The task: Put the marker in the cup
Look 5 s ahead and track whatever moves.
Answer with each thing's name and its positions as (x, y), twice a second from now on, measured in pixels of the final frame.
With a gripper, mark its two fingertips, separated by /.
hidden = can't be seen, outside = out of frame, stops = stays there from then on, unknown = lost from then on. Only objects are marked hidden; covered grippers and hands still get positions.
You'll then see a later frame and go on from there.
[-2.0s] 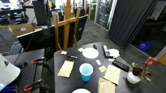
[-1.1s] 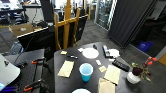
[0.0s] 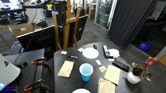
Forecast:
gripper: (63, 30)/(65, 26) (65, 33)/(69, 29) (63, 39)/(67, 34) (63, 39)/(67, 34) (64, 41)/(68, 36) (65, 46)/(69, 40) (68, 51)/(72, 46) (70, 54)/(74, 49) (71, 56)/(75, 50) (71, 57)/(75, 52) (72, 58)/(74, 54)

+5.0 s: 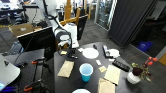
black and white marker: (72, 57) (72, 57) (72, 56) (76, 51) (80, 46) (84, 41) (87, 40) (89, 42) (88, 46) (88, 48) (88, 51)
gripper: (72, 58)/(74, 54) (72, 57)/(73, 56) (73, 56)/(73, 56) (75, 50)/(75, 49) (80, 46)/(80, 45) (83, 40)/(83, 39) (87, 39)/(88, 39) (90, 41)/(90, 41) (86, 47)/(87, 46) (84, 51)/(85, 51) (87, 51)/(88, 51)

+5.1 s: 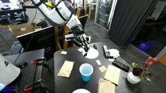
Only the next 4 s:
black and white marker: (88, 51) (88, 54) (87, 59) (86, 62) (86, 64) (85, 66) (85, 69) (85, 75) (85, 76)
gripper: (87, 51)/(88, 51) (88, 54)/(89, 54) (85, 60)/(87, 59) (85, 63)/(86, 62) (86, 64)/(87, 64) (86, 66)/(87, 66) (84, 68)/(86, 67) (80, 68)/(89, 66) (81, 62)/(93, 59)

